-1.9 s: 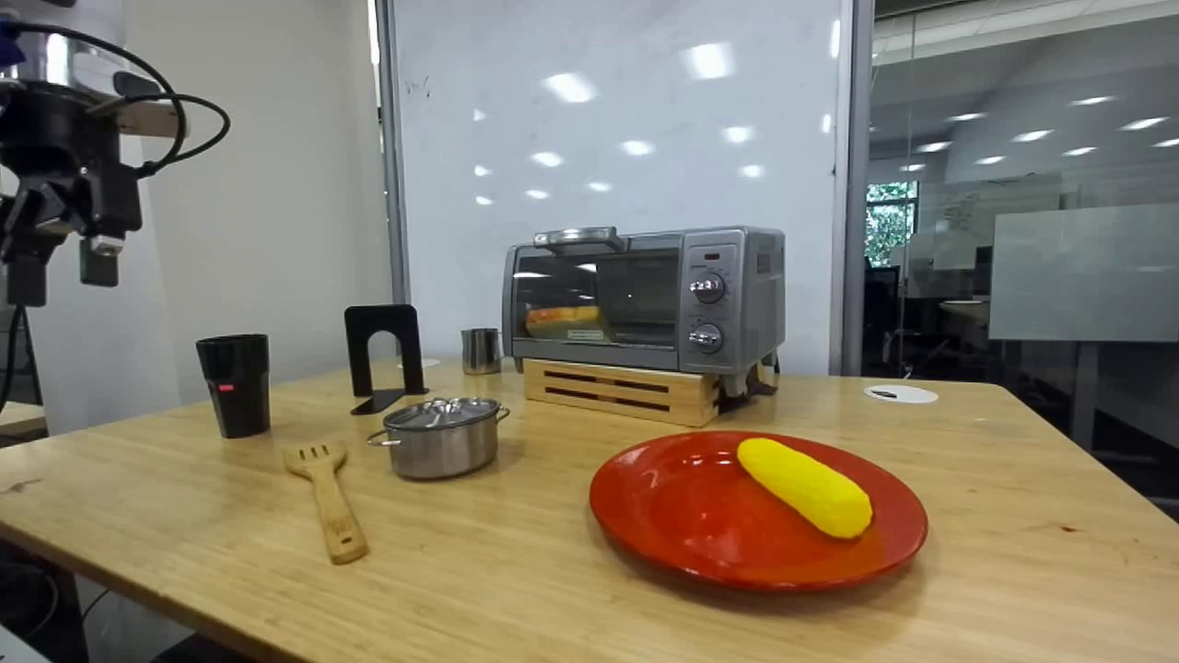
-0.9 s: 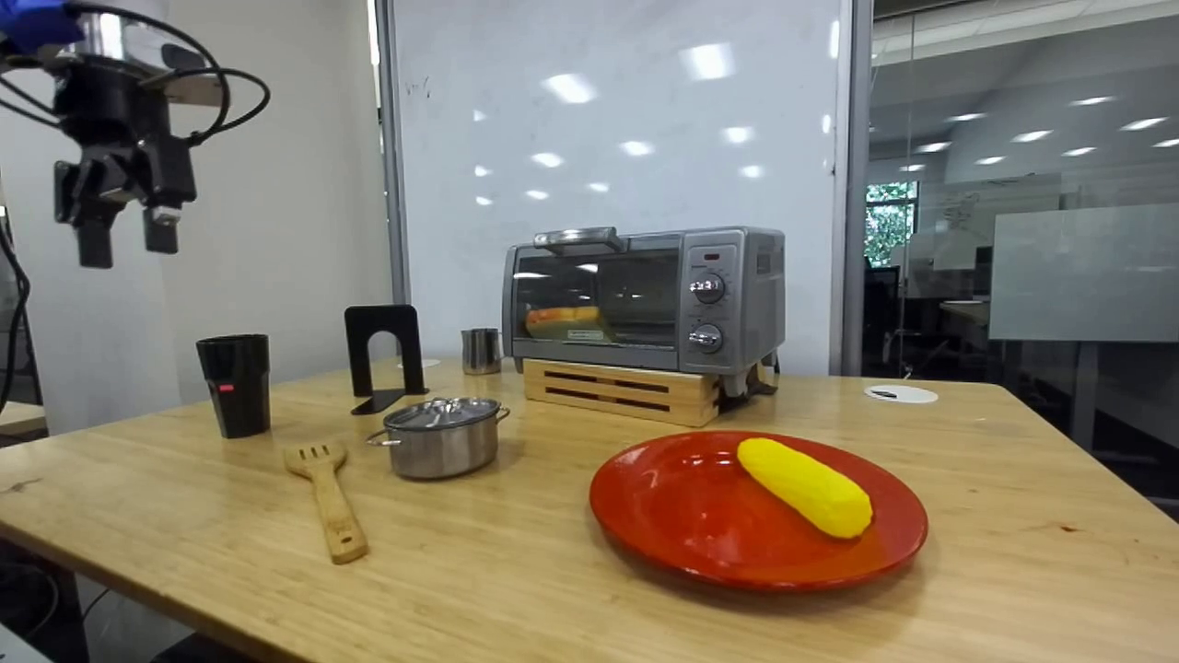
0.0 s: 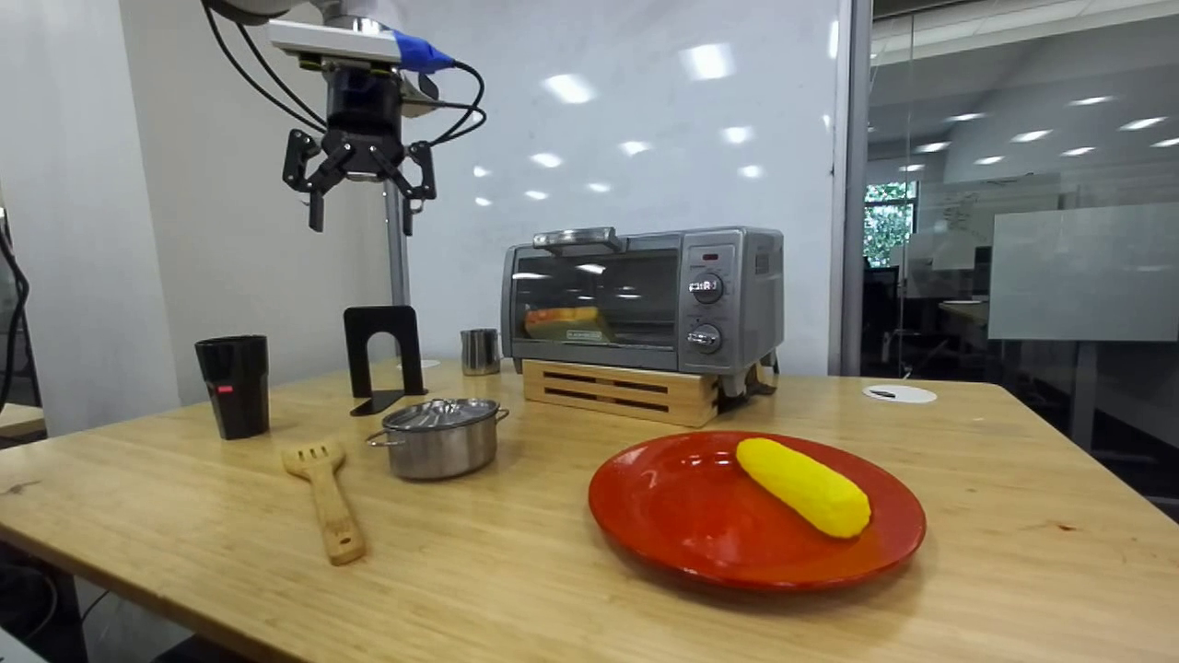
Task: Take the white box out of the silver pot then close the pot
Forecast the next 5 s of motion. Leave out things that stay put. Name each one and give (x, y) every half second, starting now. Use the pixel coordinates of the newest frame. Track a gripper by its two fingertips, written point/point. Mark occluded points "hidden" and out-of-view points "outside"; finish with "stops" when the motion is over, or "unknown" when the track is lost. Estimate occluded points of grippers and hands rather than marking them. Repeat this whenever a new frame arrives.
gripper: (407, 233)/(323, 229) (429, 250)/(341, 245) (429, 252)/(341, 246) (459, 300)/(379, 298) (469, 336)/(392, 340) (472, 343)/(398, 346) (476, 343)/(403, 346) (474, 371)/(401, 376) (474, 375)/(405, 385) (471, 381)/(403, 392) (465, 390)/(411, 401)

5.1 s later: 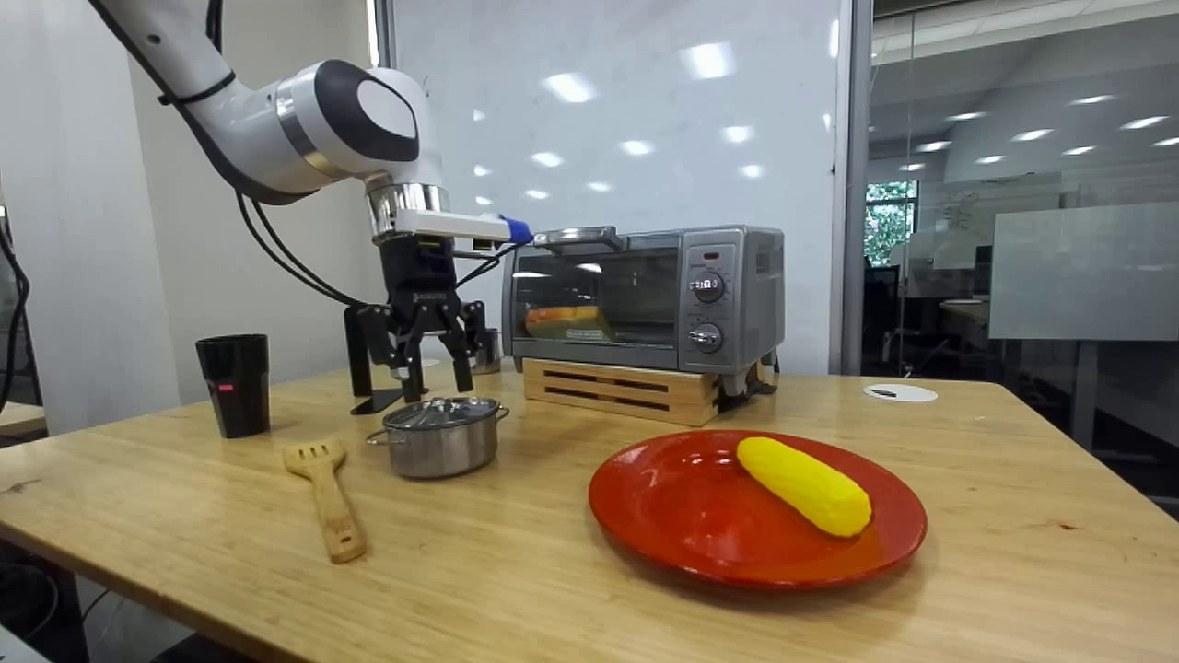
silver pot lid: (440, 413) (443, 411) (437, 395) (426, 374) (379, 352) (363, 381) (383, 427) stops
gripper: (464, 392)/(414, 402) (447, 401)/(434, 404) (443, 400)/(441, 400) (426, 364)/(424, 364) (371, 341)/(369, 342) (359, 371)/(358, 372) (389, 410)/(379, 413) (419, 368)/(381, 378) (465, 322)/(404, 333) (494, 349)/(424, 359) (484, 369)/(432, 376)

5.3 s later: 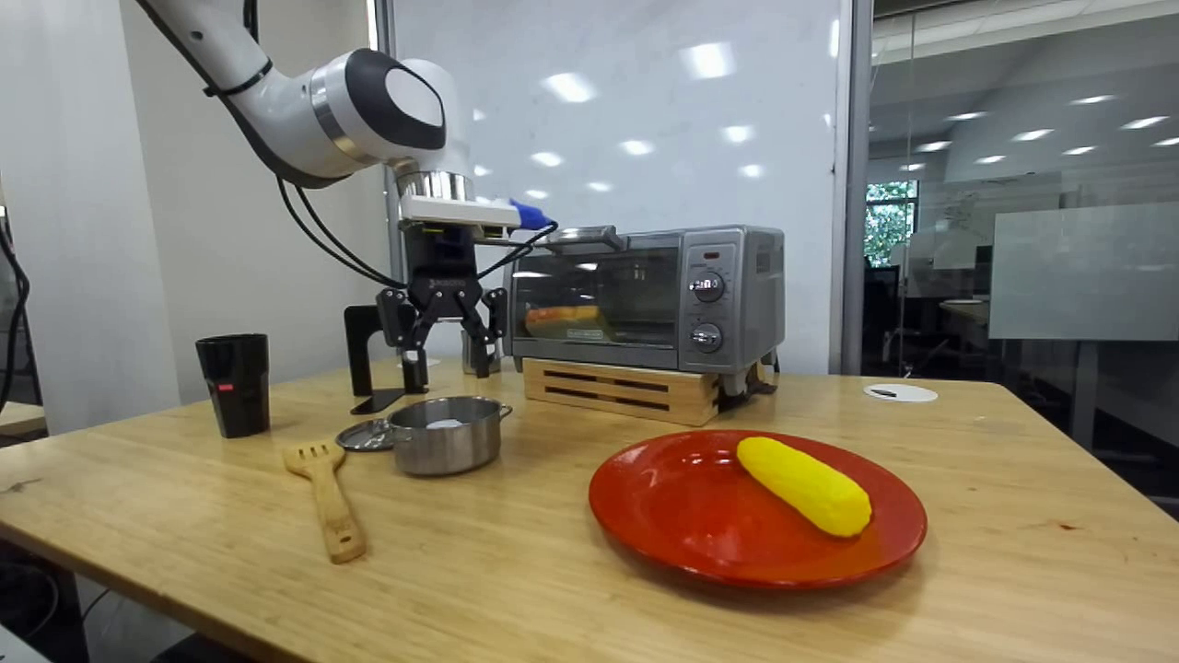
white box: (446, 438) (446, 438) (446, 438) (446, 438) (446, 438) (453, 436) (453, 402) (431, 357) (388, 366) (344, 375) (320, 388)
gripper: (480, 379)/(426, 386) (472, 401)/(409, 408) (469, 418)/(410, 426) (474, 422)/(419, 432) (474, 429)/(426, 439) (467, 434)/(440, 440) (470, 404)/(445, 410) (446, 324)/(422, 330) (393, 325)/(370, 331) (351, 357)/(328, 363) (329, 388)/(307, 394)

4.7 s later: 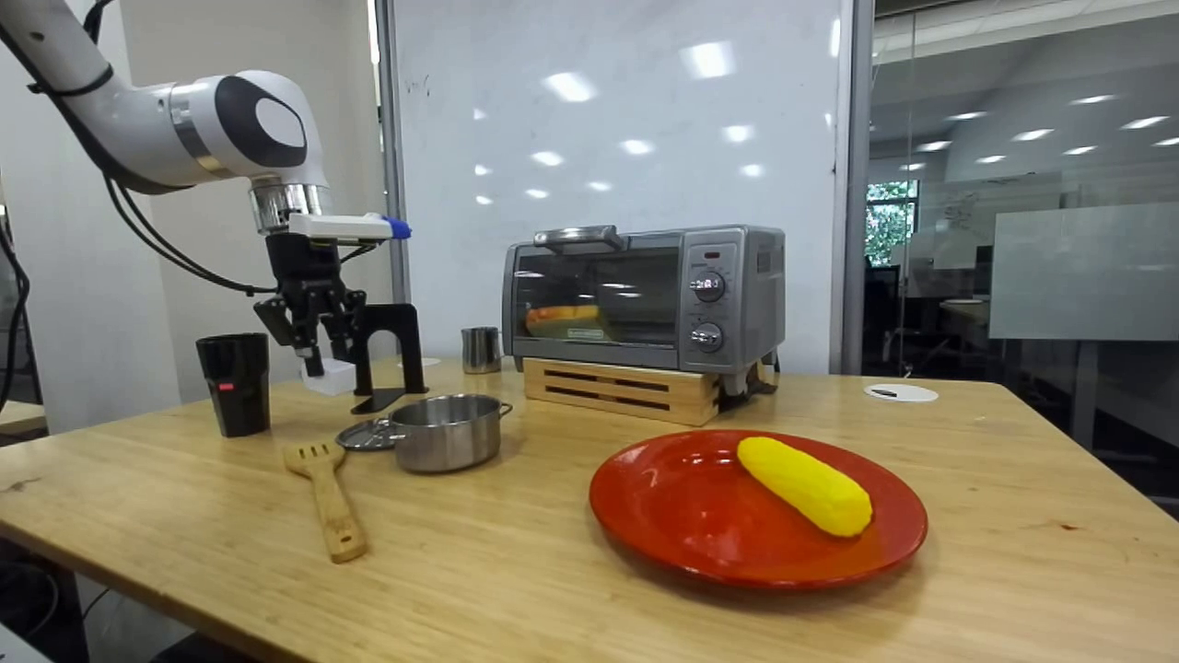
silver pot lid: (381, 435) (381, 435) (381, 435) (381, 435) (381, 435) (381, 435) (377, 435) (373, 436) (364, 439) (351, 444) (359, 422)
white box: (330, 378) (315, 394) (301, 410) (287, 425) stops
gripper: (343, 369)/(320, 375) (321, 394)/(299, 401) (319, 397)/(285, 408) (352, 374)/(296, 392) (418, 362)/(359, 380) (432, 386)/(373, 404) (428, 399)/(368, 416) (417, 412)/(357, 431) (389, 426)/(347, 440) (366, 436)/(357, 439) (362, 432)/(360, 433)

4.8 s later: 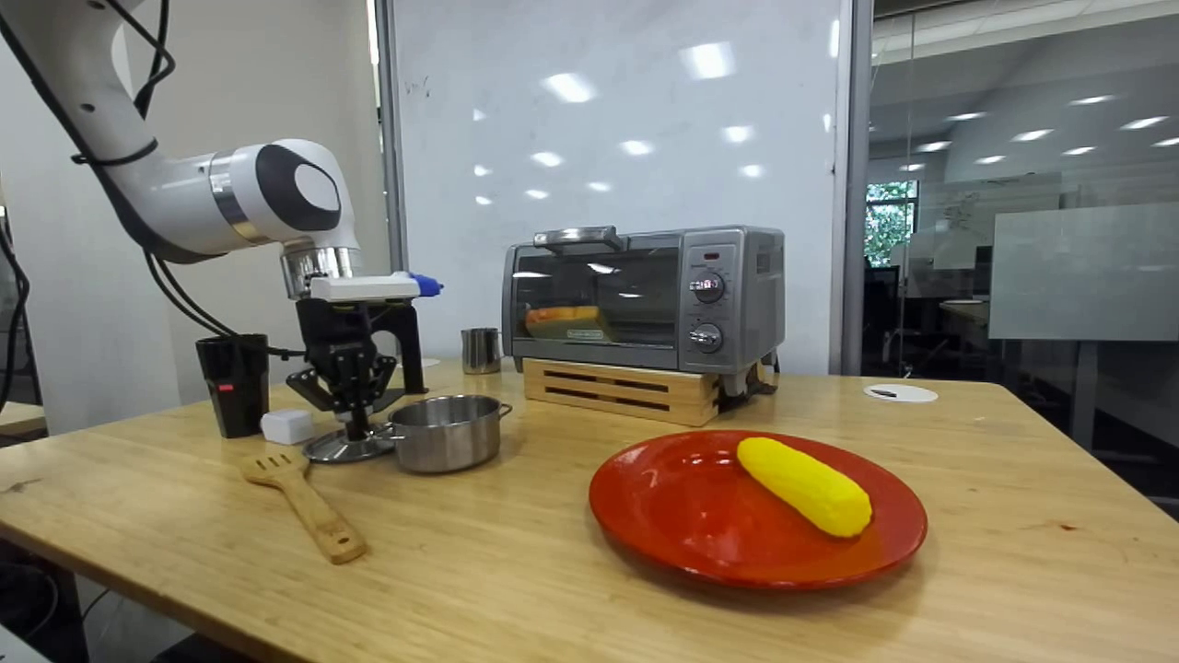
silver pot lid: (352, 444) (369, 389) (396, 334) (426, 334) (452, 358) (453, 388) (452, 396) (440, 409) stops
gripper: (361, 439)/(358, 440) (372, 391)/(369, 392) (396, 328)/(393, 328) (436, 318)/(433, 319) (457, 357)/(455, 358) (456, 390)/(453, 390) (455, 395)/(452, 395) (443, 408)/(440, 408) (454, 406)/(429, 409) (461, 358)/(397, 367) (428, 297)/(350, 305)

